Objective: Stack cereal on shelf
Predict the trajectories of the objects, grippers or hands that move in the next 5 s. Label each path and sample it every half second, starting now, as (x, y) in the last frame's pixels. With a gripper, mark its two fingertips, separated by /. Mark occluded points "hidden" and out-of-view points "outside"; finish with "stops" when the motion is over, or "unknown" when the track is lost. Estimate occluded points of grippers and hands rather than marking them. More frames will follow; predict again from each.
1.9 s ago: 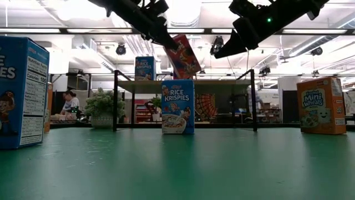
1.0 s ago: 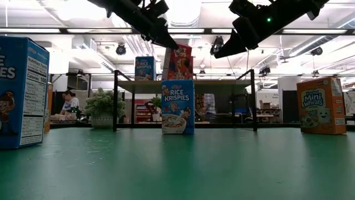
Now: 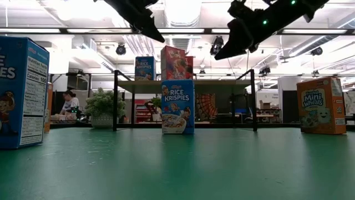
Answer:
red Froot Loops box: (173, 64) (175, 63) (174, 63) (174, 63) (175, 63) (178, 63) (181, 64) stops
robot's left gripper: (162, 41)/(163, 41) (158, 52)/(159, 52) (160, 58)/(161, 58) (160, 56)/(161, 56) (163, 57)/(165, 58) (164, 59)/(166, 60) (168, 60)/(170, 61) (163, 64)/(165, 65) (171, 67)/(172, 67) (174, 69)/(176, 69) (174, 69)/(176, 69)
robot's right gripper: (215, 59)/(215, 59) (208, 53)/(208, 53) (190, 55)/(190, 55) (188, 60)/(188, 60) (185, 60)/(185, 60) (190, 60)/(190, 60) (194, 59)/(194, 59) (198, 65)/(198, 65) (193, 69)/(193, 69) (189, 62)/(189, 62) (189, 65)/(189, 65)

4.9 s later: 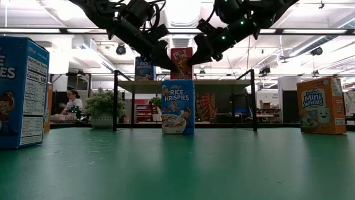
robot's left gripper: (174, 69)/(176, 69) (174, 69)/(176, 69) (174, 68)/(176, 68) (176, 65)/(177, 65) (176, 42)/(176, 41) (151, 28)/(147, 26) (133, 26)/(130, 24) (133, 28)/(130, 26) (136, 33)/(134, 30) (113, 50)/(115, 47) (60, 56)/(65, 55)
robot's right gripper: (187, 65)/(187, 65) (190, 65)/(190, 65) (190, 65)/(190, 65) (193, 65)/(193, 65) (213, 53)/(213, 53) (220, 38)/(220, 38) (199, 15)/(199, 15) (197, 13)/(197, 13) (197, 14)/(197, 14) (201, 21)/(201, 21) (202, 26)/(202, 26)

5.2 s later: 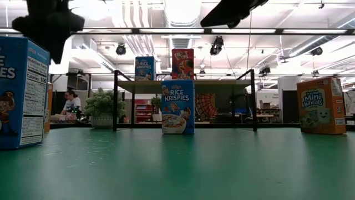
orange Mini Wheats box: (33, 108) (33, 108) (34, 108) (37, 107) (64, 78) (138, 27) (179, 22) (200, 34) (208, 44) (211, 51) (204, 48)
robot's left gripper: (49, 66)/(57, 66) (36, 78)/(47, 81) (34, 84)/(45, 88) (39, 85)/(46, 88) (65, 62)/(70, 62) (131, 11)/(132, 5) (173, 5)/(176, 2) (191, 17)/(195, 16) (199, 33)/(203, 33) (202, 34)/(206, 34) (196, 29)/(198, 30)
robot's right gripper: (201, 23)/(201, 23) (202, 25)/(201, 25) (202, 25)/(202, 25) (202, 26)/(202, 26) (208, 34)/(208, 34) (228, 9)/(228, 9) outside outside outside outside outside

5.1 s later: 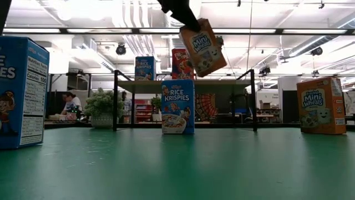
orange Mini Wheats box: (203, 48) (211, 42) (217, 34) (217, 36) (214, 44) (210, 52) (210, 58) (209, 64) (209, 68) stops
robot's left gripper: (197, 27)/(198, 28) (204, 20)/(205, 20) (208, 14)/(209, 14) (208, 13)/(210, 13) outside outside outside outside outside (145, 10)/(144, 9) (135, 8)/(134, 8)
robot's right gripper: outside (223, 6)/(223, 12) (218, 17)/(215, 24) (217, 20)/(215, 23) (213, 29)/(213, 31) (213, 41)/(213, 44) (216, 53)/(216, 55) (213, 62)/(214, 65) (216, 52)/(218, 56) (214, 36)/(216, 41) (209, 46)/(211, 50)

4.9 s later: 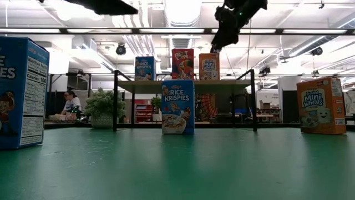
robot's right gripper: (211, 45)/(213, 49) (205, 49)/(206, 52) (207, 59)/(208, 60) (209, 60)/(209, 61) (213, 62)/(213, 62) (212, 61)/(212, 61) (211, 61)/(211, 61) (211, 64)/(211, 64) (206, 53)/(208, 54) (207, 45)/(208, 46) (219, 71)/(219, 71)

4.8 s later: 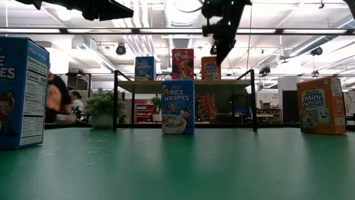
robot's left gripper: (134, 13)/(133, 15) (134, 13)/(133, 15) (133, 13)/(133, 15) (134, 13)/(133, 15) (134, 13)/(133, 15) (134, 13)/(133, 15) (133, 13)/(133, 14) (135, 12)/(135, 8) (149, 13)/(148, 8) (171, 39)/(171, 36) (180, 67)/(178, 66)
robot's right gripper: (217, 67)/(217, 67) (219, 70)/(219, 70) (218, 71)/(218, 71) (206, 71)/(206, 71) (204, 70)/(205, 70) (205, 69)/(205, 69) (207, 55)/(208, 55) (211, 38)/(211, 38) (214, 38)/(214, 38) (215, 43)/(215, 43) (215, 43)/(215, 43)

